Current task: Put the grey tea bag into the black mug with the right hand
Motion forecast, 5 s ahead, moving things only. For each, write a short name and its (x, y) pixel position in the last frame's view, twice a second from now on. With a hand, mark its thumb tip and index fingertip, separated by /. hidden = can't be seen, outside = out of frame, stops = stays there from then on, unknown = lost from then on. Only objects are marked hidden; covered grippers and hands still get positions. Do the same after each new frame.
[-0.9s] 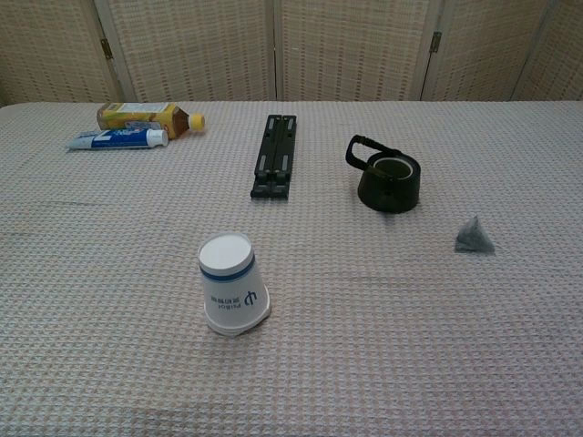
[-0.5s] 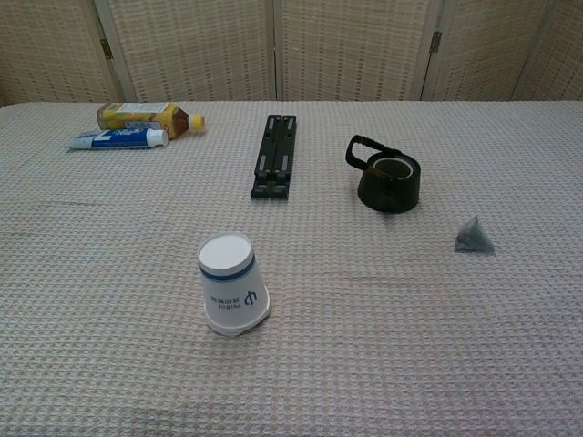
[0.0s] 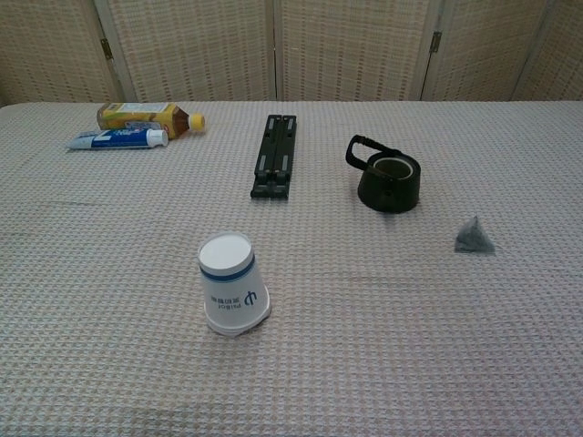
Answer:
grey pyramid tea bag: (475, 238) (475, 238) (475, 238) (475, 238) (475, 238) (475, 238) (475, 238) (475, 238) (482, 216) (450, 179) (432, 156)
right robot hand: outside outside outside outside outside outside outside outside (547, 122)/(551, 117) (495, 59)/(500, 53) (456, 40)/(462, 35)

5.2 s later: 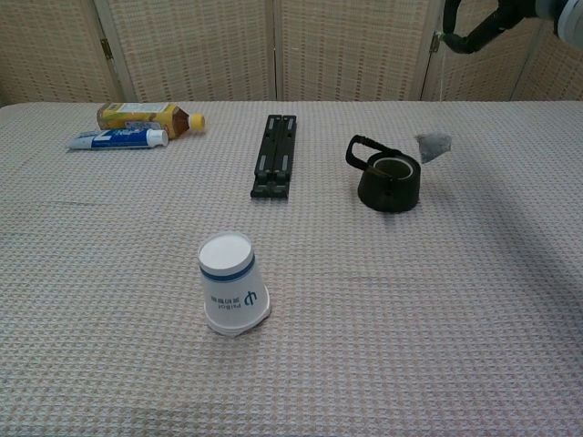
grey pyramid tea bag: (434, 147) (420, 150) (388, 162) (393, 169) (393, 169) (393, 169) (392, 170) (392, 171) (389, 177) stops
right robot hand: (443, 37)/(448, 32) (419, 40)/(423, 36) (406, 59)/(410, 54) (443, 100)/(442, 91) (506, 152)/(489, 124) (516, 144)/(479, 120) (548, 143)/(434, 133) (507, 163)/(404, 161) (486, 178)/(392, 175) (532, 156)/(414, 145) outside

